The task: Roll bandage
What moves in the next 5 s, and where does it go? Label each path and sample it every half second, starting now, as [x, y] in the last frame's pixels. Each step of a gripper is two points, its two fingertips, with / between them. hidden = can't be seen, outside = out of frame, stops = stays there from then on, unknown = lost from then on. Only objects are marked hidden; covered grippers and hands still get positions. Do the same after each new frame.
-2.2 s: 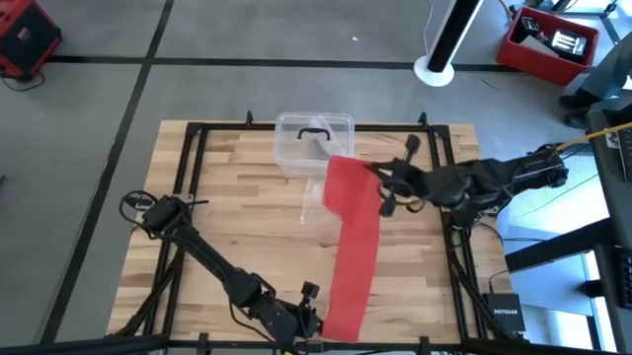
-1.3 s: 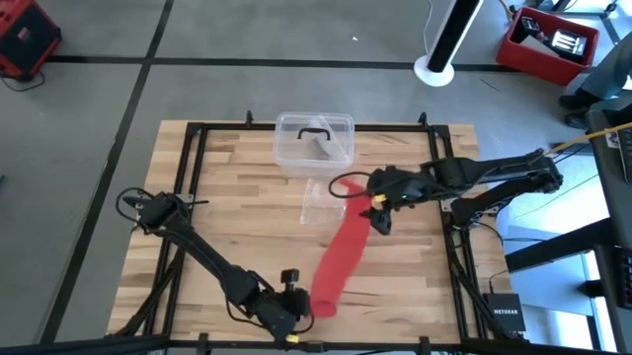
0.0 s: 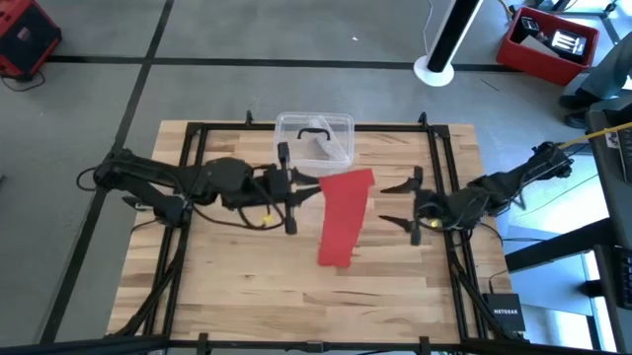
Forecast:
red elastic bandage: [344, 213] [343, 219] [342, 223] [339, 224] [336, 225] [340, 217] [342, 217] [345, 219] [350, 220] [364, 241] [364, 234]
robot's left gripper: [331, 184]/[331, 186] [332, 194]/[332, 195] [332, 199]/[331, 200] [332, 205]/[332, 206] [316, 215]/[315, 217] [331, 184]/[331, 185] [331, 189]/[331, 190] [331, 188]/[331, 189] [327, 168]/[327, 169] [333, 189]/[333, 190] [335, 229]/[335, 230]
robot's right gripper: [378, 215]/[380, 192] [352, 228]/[352, 206] [348, 216]/[349, 203] [345, 205]/[346, 204] [346, 198]/[346, 198] [342, 210]/[342, 204] [344, 221]/[344, 205] [334, 222]/[334, 220] [353, 269]/[353, 269] [367, 276]/[367, 276] [371, 195]/[371, 195]

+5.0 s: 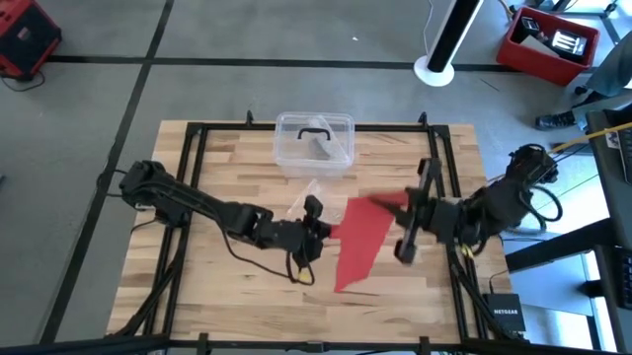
red elastic bandage: [364, 234] [363, 187] [354, 205] [358, 218] [361, 231] [361, 243] [358, 255] [357, 259] [362, 237] [359, 238] [348, 241]
robot's left gripper: [335, 229]/[335, 230] [333, 247]/[333, 248] [338, 260]/[338, 261] [352, 274]/[352, 275] [351, 277]/[351, 278] [351, 277]/[351, 278] [351, 277]/[351, 278] [351, 262]/[351, 263] [354, 226]/[354, 227] [352, 237]/[352, 238] [340, 242]/[340, 243]
robot's right gripper: [371, 195]/[371, 195] [375, 121]/[376, 120] [344, 147]/[348, 142] [346, 199]/[353, 185] [353, 204]/[360, 192] [355, 192]/[363, 179] [371, 210]/[378, 198] [389, 230]/[386, 210] [367, 243]/[366, 220] [366, 212]/[371, 191] [382, 207]/[385, 185]

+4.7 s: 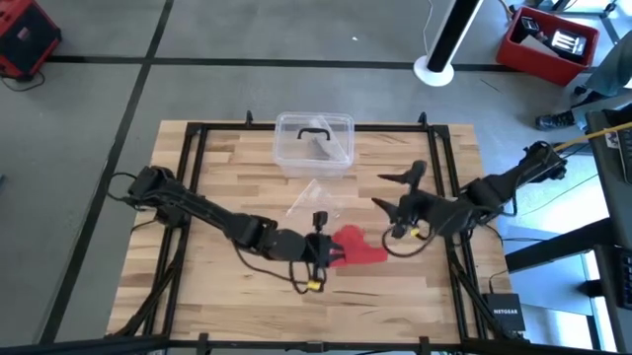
red elastic bandage: [355, 248] [343, 237] [339, 205] [339, 209] [337, 216] [338, 219] [343, 220] [352, 244] [364, 233] [358, 207] [345, 227]
robot's left gripper: [351, 253]/[351, 254] [331, 219]/[331, 220] [321, 181]/[321, 182] [323, 189]/[323, 190] [321, 192]/[321, 193] [297, 203]/[297, 204] [317, 170]/[317, 171] [322, 183]/[323, 184] [330, 222]/[330, 223] [330, 256]/[329, 256] [331, 276]/[331, 276]
robot's right gripper: [372, 197]/[379, 175] [378, 226]/[378, 204] [363, 235]/[365, 214] [346, 226]/[351, 207] [343, 225]/[343, 224] [347, 231]/[347, 230] [358, 268]/[358, 268] [365, 294]/[365, 294] [380, 223]/[380, 223] [369, 143]/[369, 143] [337, 168]/[337, 168]

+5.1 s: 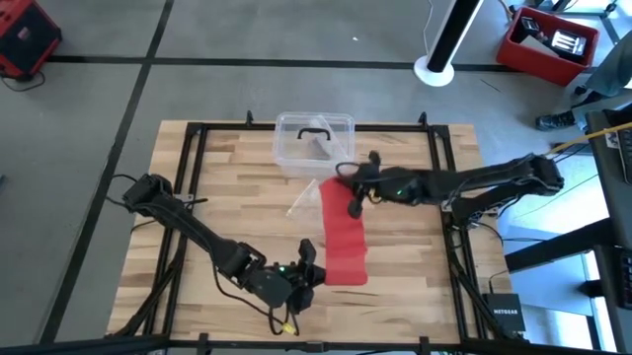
red elastic bandage: [344, 232] [351, 245] [355, 244] [355, 242] [353, 260] [360, 242] [361, 221] [357, 220] [360, 219] [364, 219] [370, 229]
robot's left gripper: [332, 276]/[331, 277] [339, 273]/[339, 274] [341, 277]/[341, 278] [342, 276]/[342, 277] [346, 275]/[346, 276] [338, 217]/[339, 218] [339, 208]/[339, 209] [340, 208]/[341, 209] [344, 227]/[344, 229] [339, 182]/[339, 183] [337, 177]/[338, 178]
robot's right gripper: [336, 177]/[336, 177] [343, 215]/[347, 207] [352, 216]/[360, 202] [358, 216]/[365, 201] [385, 236]/[387, 218] [387, 244]/[384, 221] [372, 241]/[371, 221] [362, 225]/[363, 219] [361, 216]/[361, 216] [364, 237]/[364, 237] [383, 263]/[383, 262]

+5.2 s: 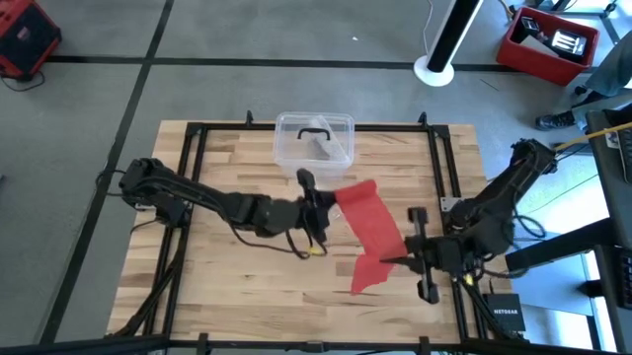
red elastic bandage: [373, 234] [361, 212] [349, 232] [347, 240] [345, 247] [349, 259] [357, 274] [355, 234] [354, 221] stops
robot's left gripper: [341, 193]/[341, 194] [344, 250]/[343, 251] [336, 274]/[336, 275] [334, 274]/[333, 275] [332, 273]/[332, 274] [338, 275]/[338, 276] [342, 274]/[342, 275] [338, 219]/[338, 220] [337, 219]/[337, 220] [337, 223]/[338, 224] [337, 260]/[337, 262]
robot's right gripper: [383, 261]/[383, 261] [367, 168]/[367, 168] [342, 182]/[342, 180] [335, 212]/[339, 199] [342, 226]/[349, 217] [337, 219]/[345, 211] [373, 224]/[376, 209] [382, 204]/[381, 187] [372, 233]/[369, 212] [359, 224]/[359, 221] [359, 208]/[359, 207]

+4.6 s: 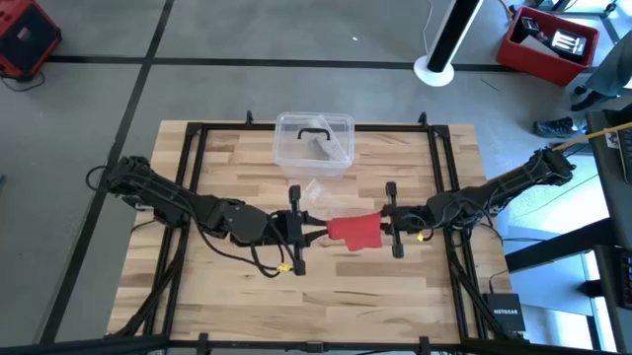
red elastic bandage: [357, 230] [357, 224] [358, 219] [361, 216] [363, 213] [368, 216] [375, 235] [368, 229] [357, 237] [354, 241] [352, 238]
robot's left gripper: [337, 226]/[337, 227] [339, 253]/[338, 255] [342, 211]/[342, 213] [342, 214]/[342, 215] [342, 207]/[342, 209] [342, 175]/[343, 176] [355, 209]/[355, 210] [351, 259]/[351, 260] [345, 276]/[345, 276] [341, 260]/[341, 261] [341, 265]/[341, 266]
robot's right gripper: [359, 222]/[359, 221] [358, 208]/[358, 208] [358, 218]/[358, 217] [357, 229]/[356, 214] [355, 237]/[355, 237] [371, 267]/[370, 267] [380, 271]/[380, 271] [365, 192]/[366, 190] [339, 200]/[339, 200] [345, 215]/[349, 206] [341, 215]/[349, 203]

